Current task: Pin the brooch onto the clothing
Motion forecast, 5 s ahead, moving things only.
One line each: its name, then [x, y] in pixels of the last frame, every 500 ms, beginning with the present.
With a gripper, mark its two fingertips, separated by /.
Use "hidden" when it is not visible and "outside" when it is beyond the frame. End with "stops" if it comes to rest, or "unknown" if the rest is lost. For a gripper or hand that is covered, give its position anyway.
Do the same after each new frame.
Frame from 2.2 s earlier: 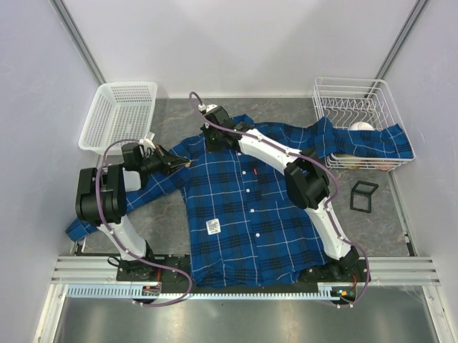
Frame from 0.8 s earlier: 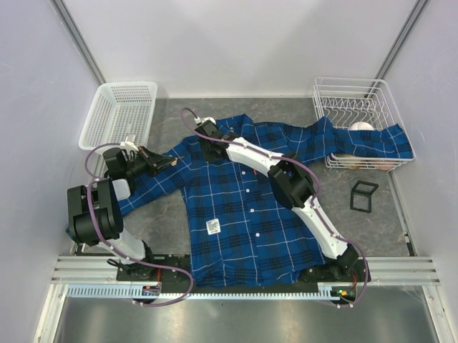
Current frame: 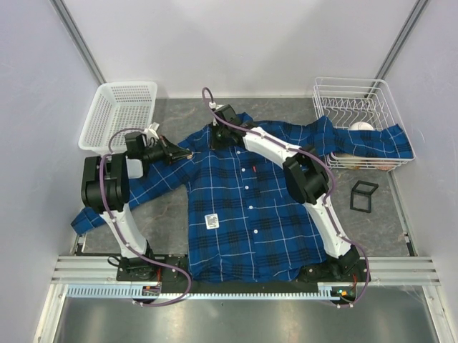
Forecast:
gold brooch: [190, 156] [197, 156] [201, 156] [202, 155] [201, 155] [200, 156] [200, 156] [202, 156] [207, 156] stops
robot's left gripper: [192, 153]/[192, 153] [198, 153]/[198, 153] [203, 154]/[203, 153] [204, 152]/[204, 152] [203, 153]/[204, 153] [202, 153]/[202, 153] [202, 153]/[202, 153] [204, 154]/[204, 153] [209, 153]/[209, 153] stops
robot's right gripper: [210, 146]/[210, 146] [212, 148]/[212, 148] [212, 147]/[212, 147] [212, 147]/[212, 147] [212, 147]/[212, 147] [212, 147]/[212, 147] [212, 147]/[212, 147] [212, 147]/[212, 147] [212, 147]/[212, 147] [211, 148]/[211, 148] [210, 145]/[220, 146]

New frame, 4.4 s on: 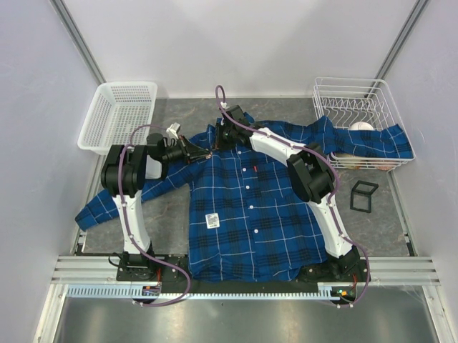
robot's left gripper: [211, 153]/[211, 153] [211, 154]/[211, 154] [212, 154]/[212, 154] [214, 155]/[214, 155] [215, 156]/[215, 156] [215, 159]/[215, 159] [214, 162]/[216, 158] [211, 162]/[212, 160] [211, 160]/[211, 160] stops
robot's right gripper: [211, 148]/[211, 148] [209, 146]/[218, 147] [229, 141]/[233, 142] [224, 153]/[227, 153] [218, 151]/[221, 152] [216, 154]/[219, 155] [220, 156]/[220, 156] [222, 157]/[222, 157] [219, 155]/[219, 155] [212, 155]/[214, 155] [214, 142]/[221, 143]

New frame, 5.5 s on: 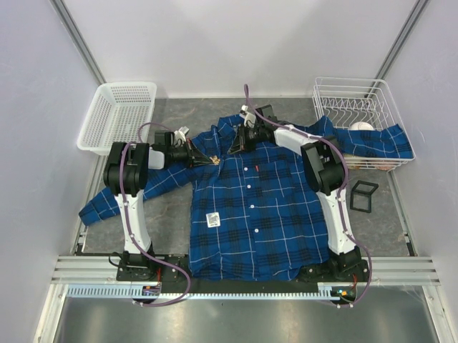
robot's right gripper: [228, 152]/[230, 153] [227, 156]/[228, 157] [221, 154]/[225, 155] [219, 155]/[222, 156] [217, 152]/[219, 153] [215, 153]/[218, 154] [215, 153]/[218, 154] stops

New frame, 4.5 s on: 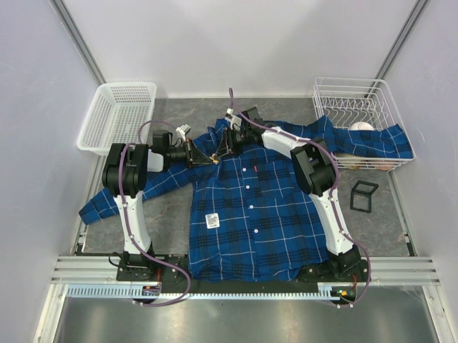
robot's right gripper: [214, 157]/[217, 158] [214, 157]/[217, 157] [214, 158]/[218, 158] [214, 158]/[218, 157] [215, 157]/[218, 157] [215, 156]/[218, 157] [211, 155]/[219, 156] [221, 143]/[232, 145] [224, 150]/[230, 150] [221, 154]/[227, 155] [218, 149]/[225, 150]

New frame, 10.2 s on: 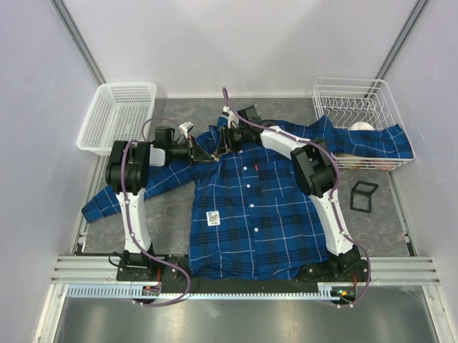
gold brooch: [215, 157] [214, 157] [214, 156] [215, 156] [215, 156] [209, 153] [206, 154] [206, 156] [206, 156] hidden hidden
robot's left gripper: [215, 160]/[215, 160] [215, 160]/[215, 160] [214, 159]/[214, 159] [215, 160]/[215, 160] [215, 161]/[215, 161] [207, 157]/[207, 157] [212, 145]/[220, 144] [192, 148]/[200, 146] [201, 152]/[209, 149] [203, 155]/[210, 152] [207, 156]/[212, 153]
robot's right gripper: [215, 154]/[219, 153] [215, 153]/[218, 153] [213, 152]/[217, 153] [212, 149]/[217, 149] [212, 145]/[221, 145] [237, 137]/[249, 137] [250, 139]/[264, 139] [254, 137]/[267, 134] [262, 145]/[275, 142] stops

